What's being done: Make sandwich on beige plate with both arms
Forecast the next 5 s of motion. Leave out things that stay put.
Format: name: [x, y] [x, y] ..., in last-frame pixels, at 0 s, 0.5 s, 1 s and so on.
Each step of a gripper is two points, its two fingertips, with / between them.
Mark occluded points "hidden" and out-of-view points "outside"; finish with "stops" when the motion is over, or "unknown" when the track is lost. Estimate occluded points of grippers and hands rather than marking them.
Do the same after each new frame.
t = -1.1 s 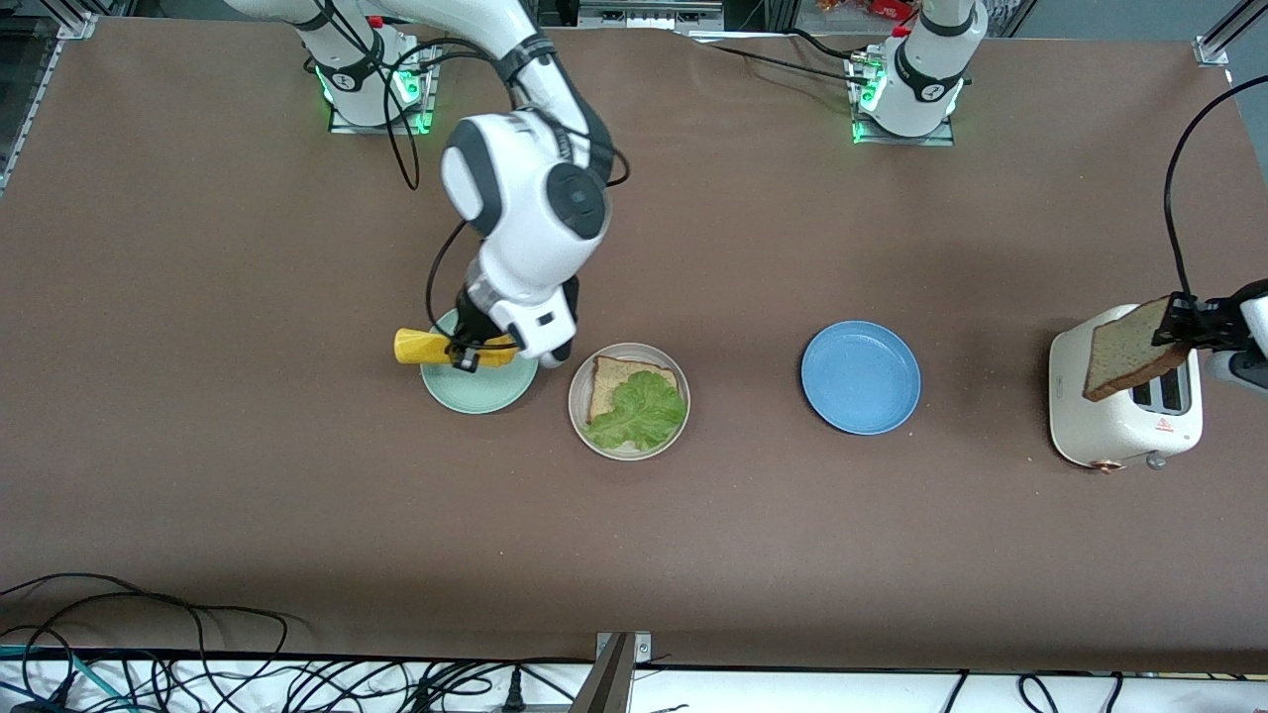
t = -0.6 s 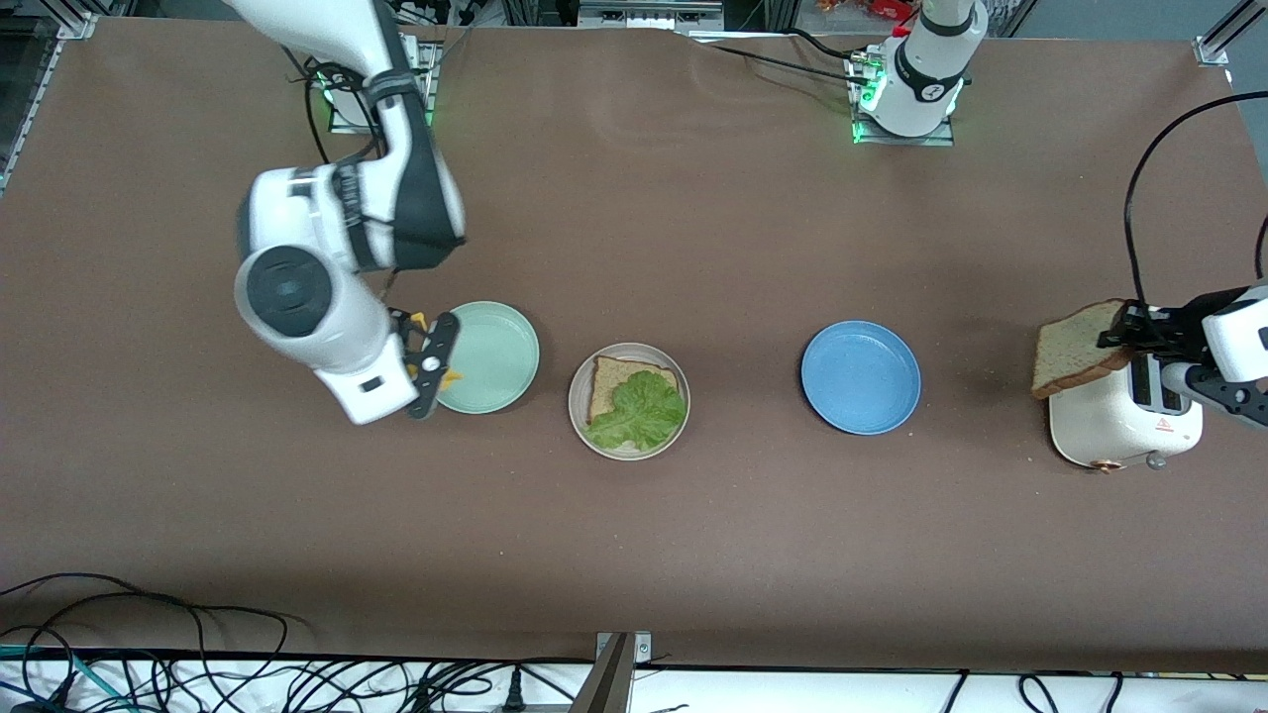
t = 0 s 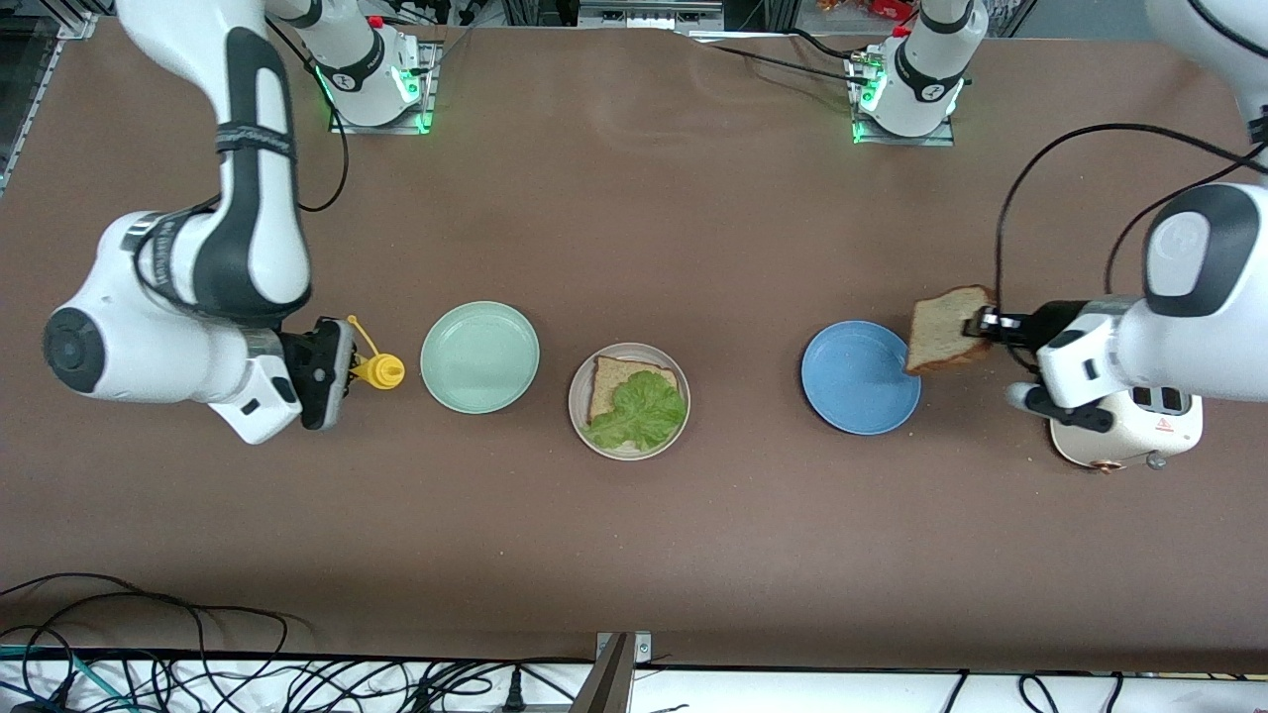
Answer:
yellow mustard bottle: [376, 368] [343, 345] [350, 332] [366, 338] stops
slice of bread: [949, 329] [823, 320] [716, 335] [647, 366] [634, 379] [630, 389] stops
robot's left gripper: [965, 326]/[970, 328] [835, 322]/[839, 323] [725, 340]/[728, 340] [662, 367]/[665, 367] [638, 382]/[642, 382] [640, 392]/[645, 392] [639, 400]/[666, 399] [690, 426]/[728, 429] [764, 433]/[812, 441] [873, 411]/[929, 420] [964, 379]/[1031, 387]
robot's right gripper: [364, 371]/[365, 370] [344, 351]/[344, 350] [354, 334]/[354, 333] [372, 344]/[372, 343] [365, 365]/[366, 333] [295, 383]/[296, 331] [220, 383]/[224, 323] [182, 374]/[199, 312] [161, 345]/[199, 287] [156, 307]/[220, 265] [152, 271]/[227, 257]

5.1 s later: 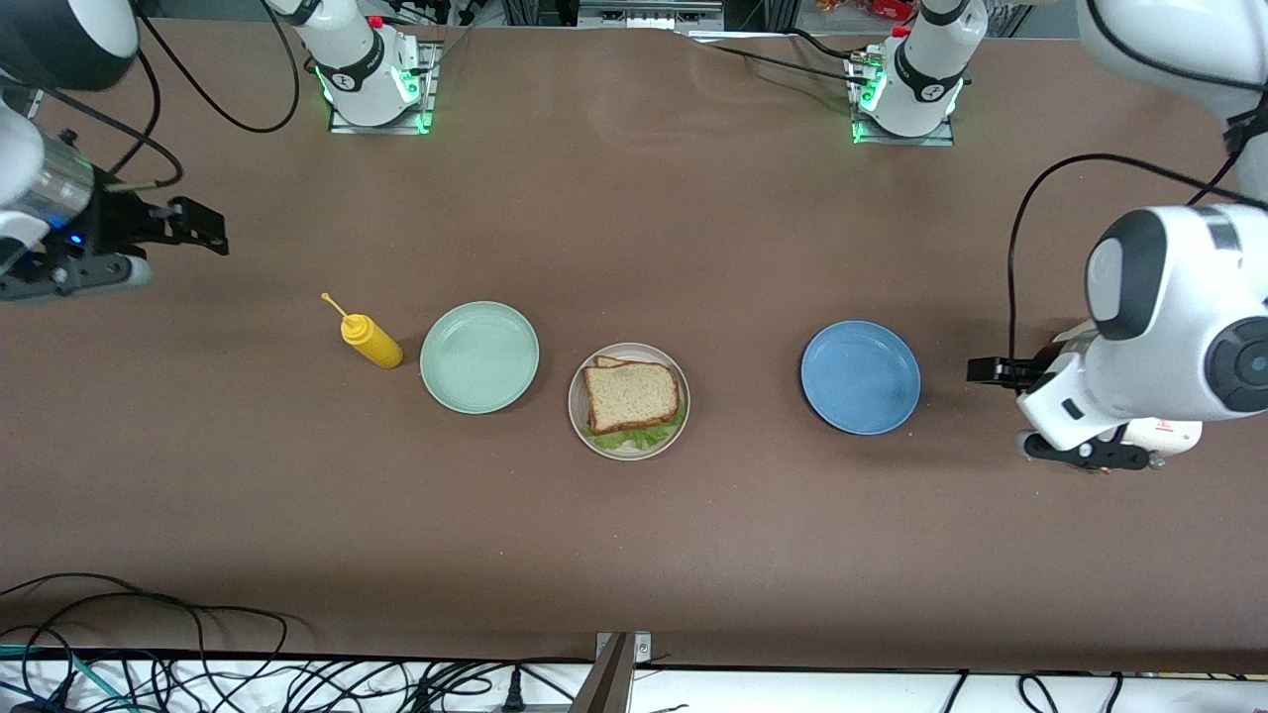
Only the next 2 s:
robot's left gripper: [977, 373]/[1045, 381] [1033, 333]/[1108, 339] [1044, 272]/[1121, 279] [1055, 239]/[1135, 247] [1059, 230]/[1139, 238]
robot's right gripper: [143, 258]/[219, 247] [97, 232]/[175, 227] [107, 234]/[185, 228] [107, 234]/[185, 231] [117, 236]/[192, 242]

